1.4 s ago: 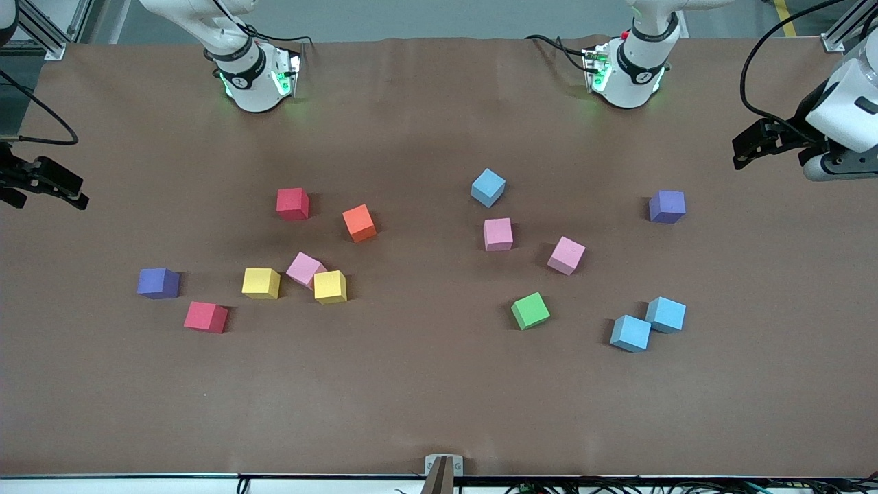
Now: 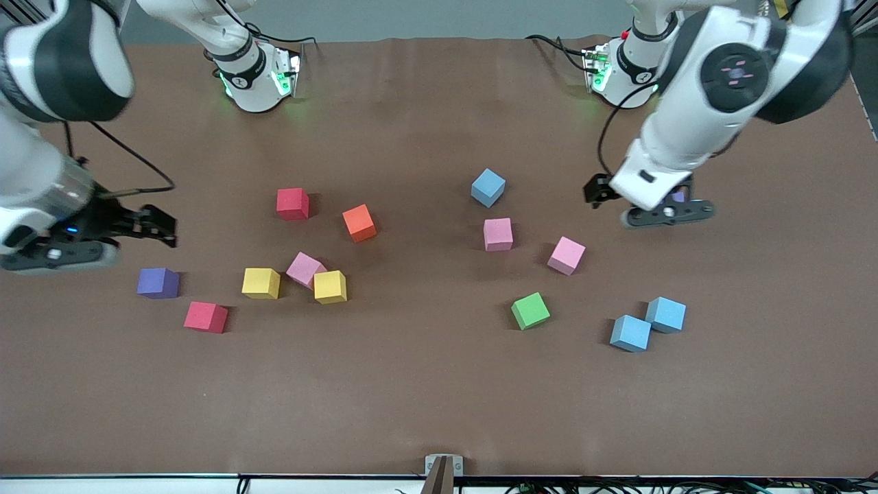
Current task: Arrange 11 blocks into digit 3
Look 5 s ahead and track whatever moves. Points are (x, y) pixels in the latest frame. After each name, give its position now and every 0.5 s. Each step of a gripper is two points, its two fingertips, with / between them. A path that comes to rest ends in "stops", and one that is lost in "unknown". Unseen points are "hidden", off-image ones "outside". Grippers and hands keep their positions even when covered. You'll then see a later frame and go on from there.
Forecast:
light blue cube: (488, 188) (488, 188) (488, 188) (488, 188) (486, 189) (474, 188) (450, 185) (439, 184) (438, 184) hidden (438, 184)
robot's left gripper: (596, 205)/(644, 199) (529, 200)/(566, 185) (485, 194)/(511, 171) (480, 193)/(501, 168) (482, 197)/(497, 178) (461, 193)/(479, 183) (435, 181)/(457, 179) (428, 186)/(449, 186) (424, 185)/(449, 185) (418, 198)/(453, 195) (468, 243)/(504, 232)
robot's right gripper: (121, 249)/(174, 243) (247, 248)/(292, 234) (310, 237)/(351, 224) (335, 228)/(370, 215) (335, 227)/(369, 215) (341, 226)/(374, 213) (341, 225)/(374, 212) (343, 224)/(375, 211) (351, 225)/(372, 217) (352, 226)/(373, 223) (362, 225)/(383, 228)

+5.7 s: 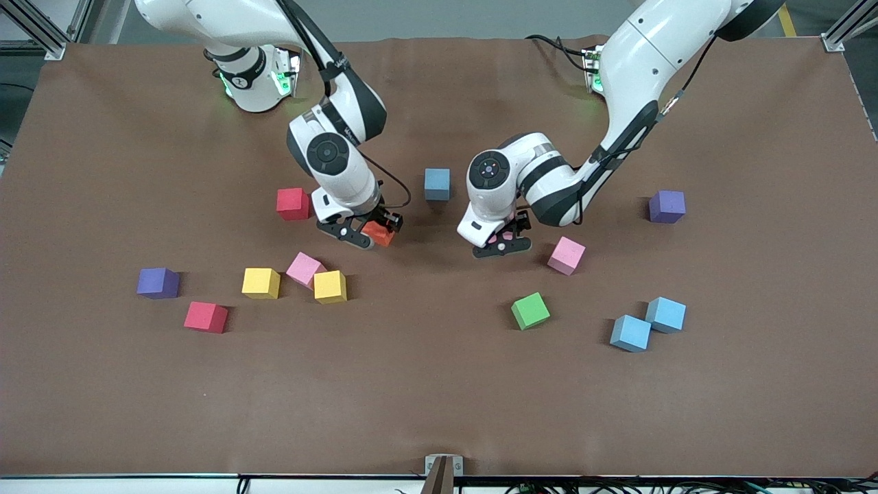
orange cube: (379, 231) (366, 227) (369, 220) (378, 207) (387, 193) (397, 190) (406, 187) stops
pink cube: (502, 237) (506, 240) (484, 222) (474, 202) (471, 186) (467, 184) (465, 185) (464, 185) stops
robot's left gripper: (480, 239)/(515, 233) (494, 245)/(514, 238) (476, 227)/(489, 213) (474, 198)/(478, 180) (474, 191)/(475, 173) (471, 193)/(471, 175) (468, 194)/(469, 176) (468, 194)/(468, 176) stops
robot's right gripper: (372, 220)/(392, 227) (359, 216)/(377, 228) (368, 205)/(380, 223) (373, 198)/(379, 218) (387, 184)/(391, 203) (399, 182)/(402, 201) (409, 179)/(410, 197) (410, 177)/(411, 196) (412, 175)/(412, 194) (413, 175)/(413, 194) (412, 166)/(413, 196)

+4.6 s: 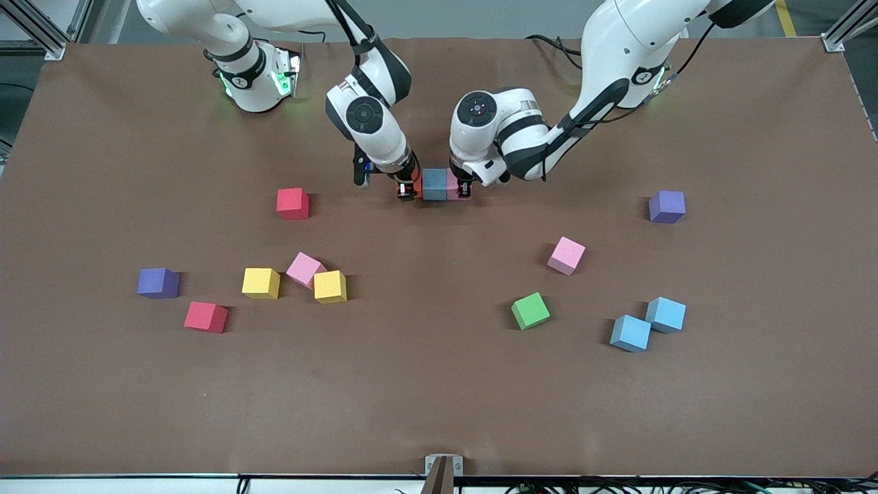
robot's left gripper: (461, 193)/(462, 175) (461, 193)/(461, 175) (457, 197)/(459, 166) (457, 189)/(459, 157) (465, 202)/(468, 168) (509, 264)/(521, 228) (573, 309)/(598, 275) (659, 327)/(694, 297) (715, 302)/(762, 280) (784, 258)/(842, 245) (802, 229)/(864, 220)
robot's right gripper: (413, 175)/(413, 193) (413, 165)/(413, 197) (408, 170)/(407, 203) (400, 163)/(398, 198) (331, 214)/(333, 250) (301, 251)/(317, 283) (297, 280)/(315, 309) (282, 293)/(315, 308) (288, 302)/(326, 302) (299, 297)/(337, 294) (306, 295)/(343, 291)

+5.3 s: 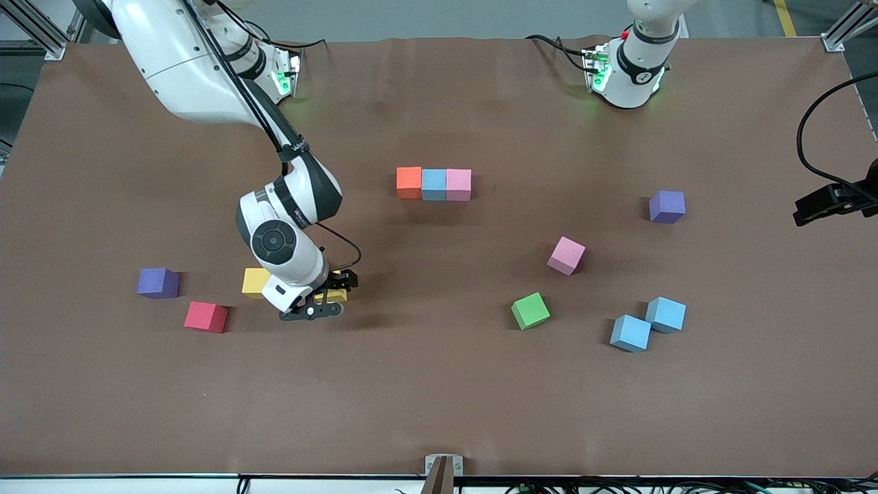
yellow cube: (331, 287) (331, 287) (331, 287) (342, 284) (380, 261) (401, 237) (405, 223) (403, 217) (403, 213) (406, 209) (407, 207)
robot's left gripper: (799, 221)/(861, 212) (791, 213)/(851, 205) (782, 201)/(840, 193) (750, 183)/(810, 177) (738, 169)/(798, 166) (728, 170)/(786, 169) stops
robot's right gripper: (310, 293)/(347, 288) (313, 293)/(345, 288) (317, 293)/(341, 290) (325, 291)/(347, 289) (373, 263)/(393, 263) (393, 238)/(414, 236) (393, 225)/(414, 222) (393, 223)/(413, 220) (393, 220)/(413, 217) (397, 214)/(417, 212) (398, 212)/(418, 210)

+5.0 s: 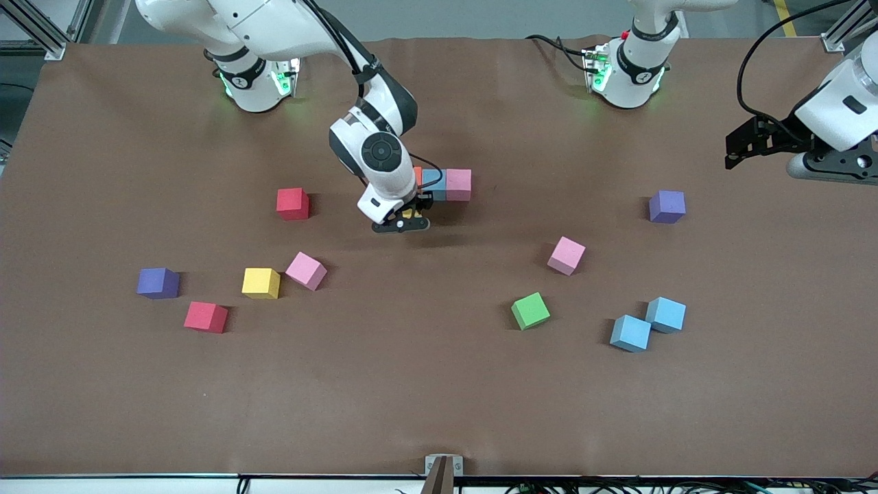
robot's right gripper: (398, 212)/(418, 210) (399, 212)/(419, 210) (399, 211)/(419, 210) (399, 211)/(419, 210) (398, 211)/(418, 209) (398, 210)/(418, 209) (389, 208)/(420, 207) (376, 221)/(413, 222) (299, 265)/(337, 278) (277, 271)/(312, 287) (276, 271)/(309, 288)

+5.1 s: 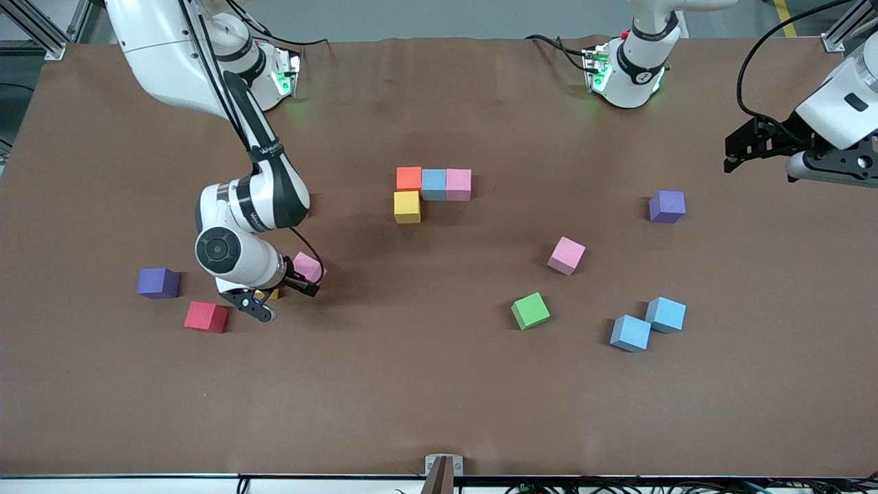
pink cube: (306, 270) (306, 270) (307, 271) (316, 274) (345, 279) (371, 267) (397, 253) (405, 240) stops
robot's left gripper: (727, 169)/(786, 177) (725, 178)/(783, 186) (717, 183)/(774, 192) stops
robot's right gripper: (280, 269)/(311, 287) (282, 267)/(312, 285) (290, 267)/(311, 280) (296, 277)/(312, 287) (330, 281)/(350, 288) (373, 269)/(394, 269) (387, 257)/(407, 257) (394, 242)/(413, 243) stops

